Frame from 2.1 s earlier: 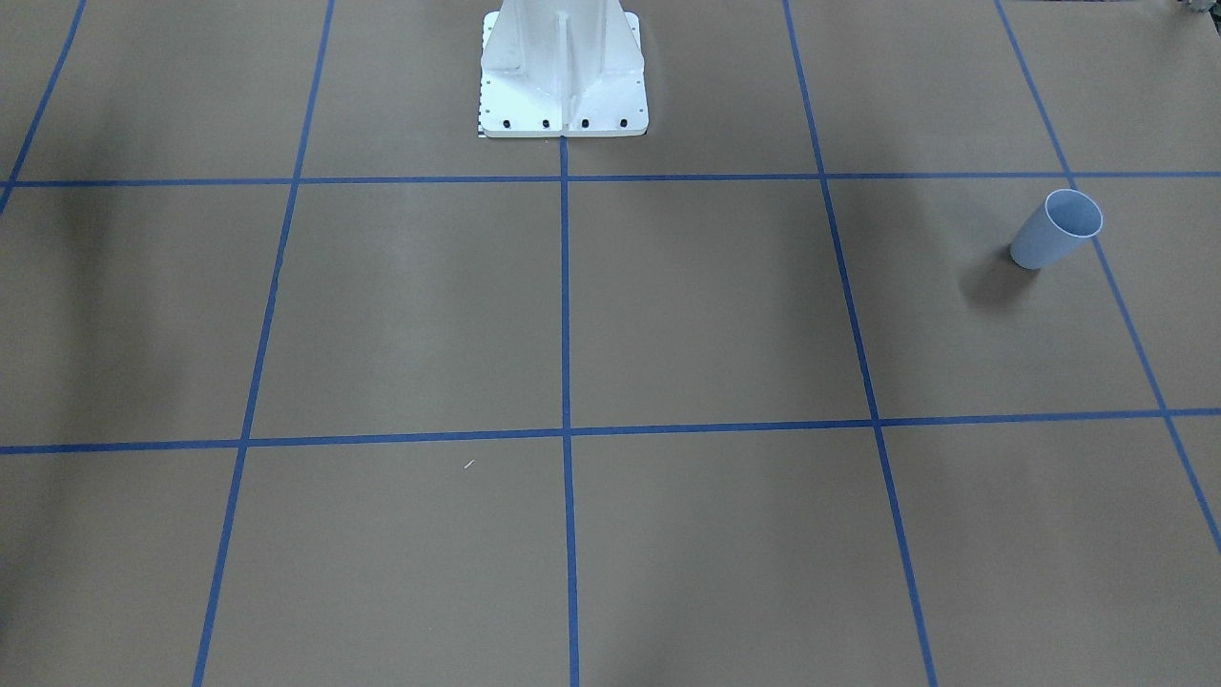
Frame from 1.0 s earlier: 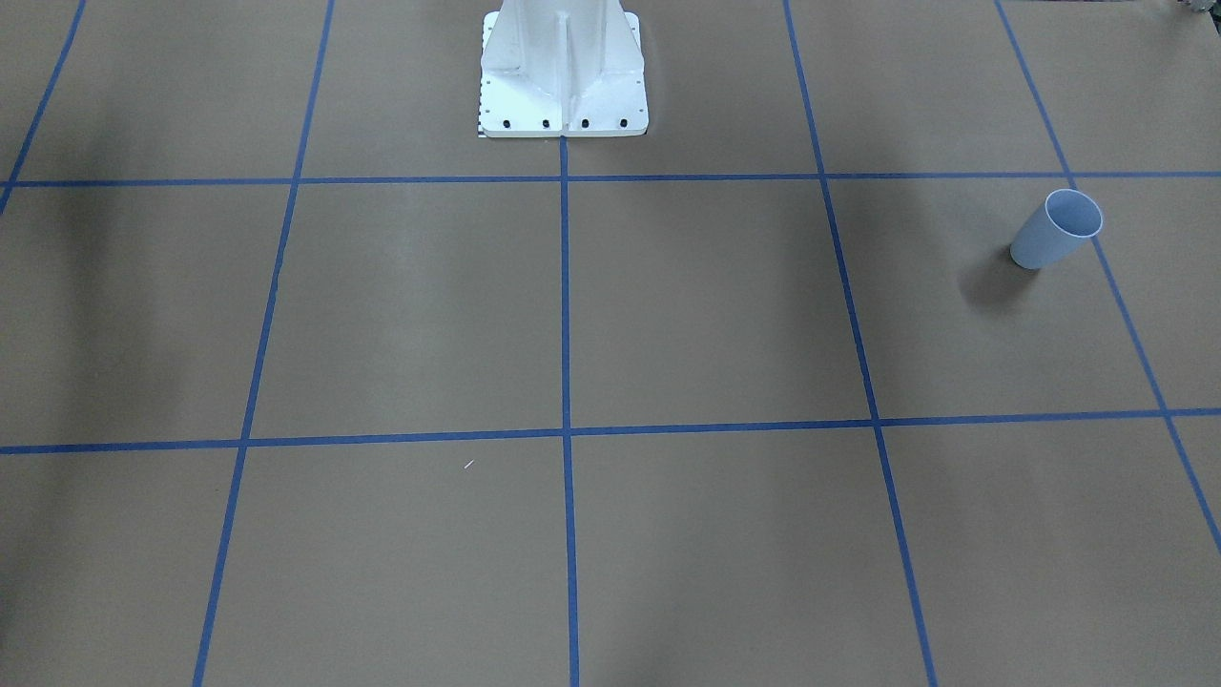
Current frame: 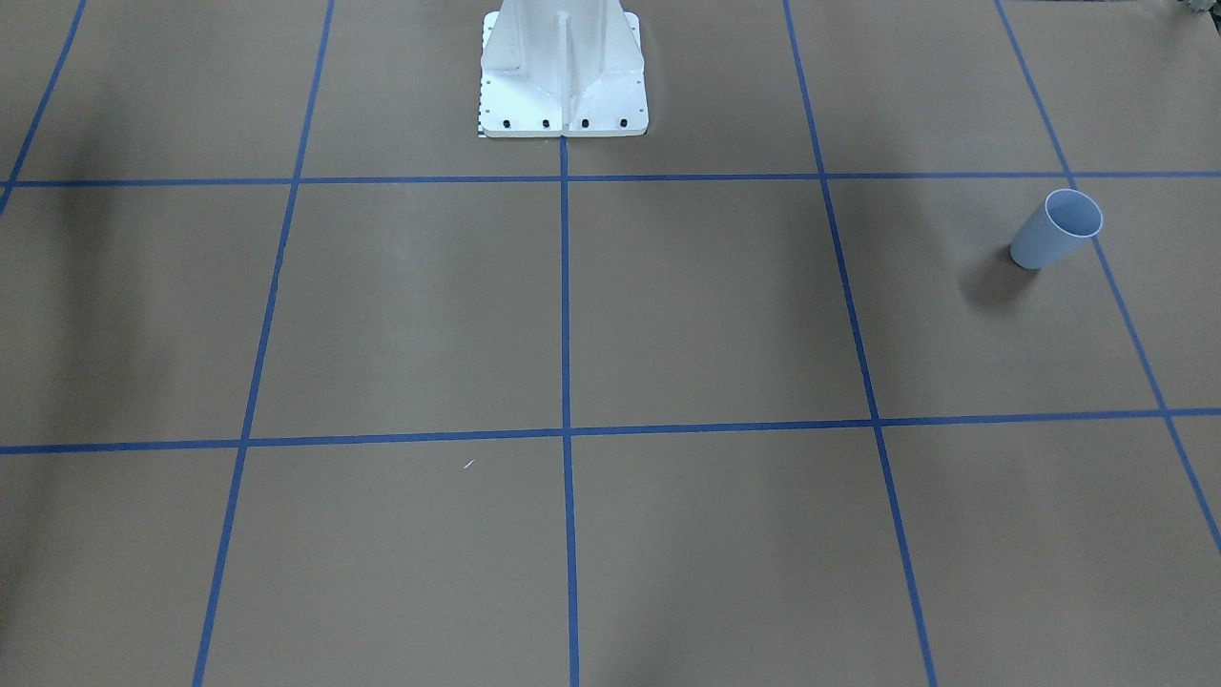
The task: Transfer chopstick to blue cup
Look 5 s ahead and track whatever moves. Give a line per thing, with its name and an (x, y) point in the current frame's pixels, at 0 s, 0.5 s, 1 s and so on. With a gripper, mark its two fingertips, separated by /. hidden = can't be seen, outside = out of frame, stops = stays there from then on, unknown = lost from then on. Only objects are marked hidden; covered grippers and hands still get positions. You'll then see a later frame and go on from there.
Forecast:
blue cup: (1055, 229) (1055, 229) (1055, 229) (1055, 229) (1055, 229) (1055, 229) (1039, 239) (996, 264) (889, 295) (691, 335) (577, 368)
robot's left gripper: outside outside/(1195, 240) (1215, 222)/(1152, 213) (1160, 218)/(1100, 215) (1140, 221)/(1080, 219) (1124, 226)/(1067, 224) (1102, 234)/(1072, 233) (1051, 248)/(1048, 248) (934, 296)/(931, 296) (715, 309)/(711, 310) (599, 351)/(595, 352)

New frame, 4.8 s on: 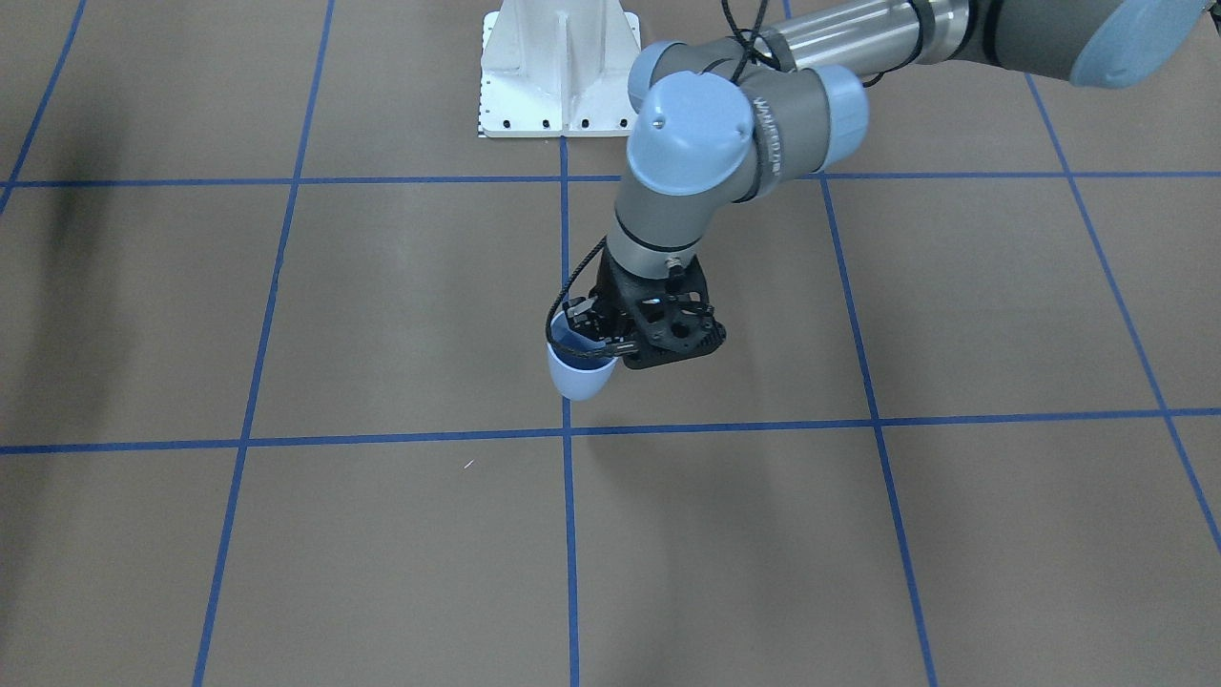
blue cup: (582, 357) (572, 382) (566, 387) stops
robot's left gripper: (622, 342)/(618, 343) (603, 367)/(599, 368) (598, 375)/(594, 376) (597, 372)/(589, 374) (614, 354)/(551, 363) (639, 325)/(567, 330) (661, 322)/(590, 327) (668, 325)/(597, 331) (671, 328)/(601, 333) stops

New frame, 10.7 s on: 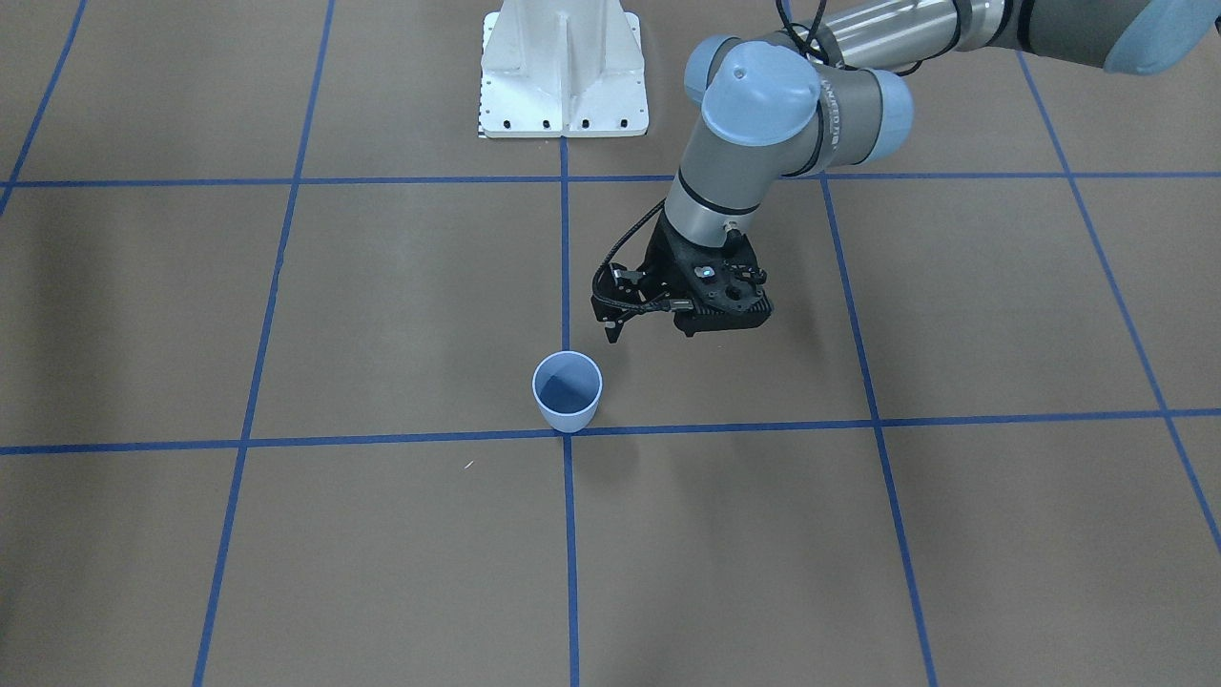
pink chopstick: hidden hidden (346, 269) (458, 305) (507, 336) (520, 363) (530, 387) stops
robot's left gripper: (685, 331)/(614, 334) (812, 324)/(742, 322) (958, 299)/(887, 290) (974, 297)/(904, 287) (974, 296)/(903, 287) (974, 296)/(903, 287) (974, 296)/(903, 288) (984, 295)/(913, 286) (1070, 283)/(995, 270) (1089, 276)/(1013, 263) (1104, 271)/(1028, 257)
robot's right gripper: outside (43, 202)/(37, 202) (348, 248)/(341, 247) (462, 292)/(456, 290) (465, 301)/(459, 300) (477, 315)/(470, 313) (497, 341)/(477, 336) (411, 304)/(346, 290) (164, 268)/(93, 265) (52, 239)/outside (44, 235)/outside

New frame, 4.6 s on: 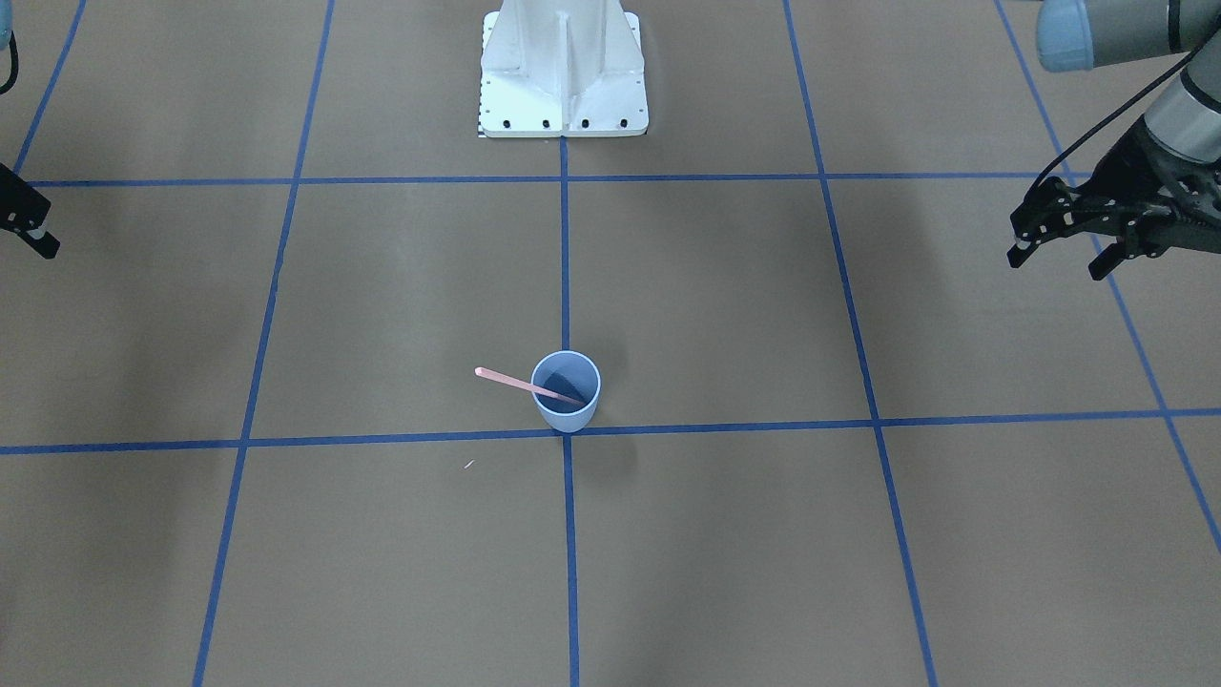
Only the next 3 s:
robot's left gripper: (1090, 275)/(1014, 262) (1121, 266)/(1044, 251) (1180, 230)/(1104, 215) (1179, 221)/(1105, 206) (1178, 220)/(1105, 209) (1188, 220)/(1114, 210) (1190, 220)/(1116, 211)
robot's right gripper: (49, 237)/outside (40, 233)/outside (27, 226)/outside (9, 221)/outside stops

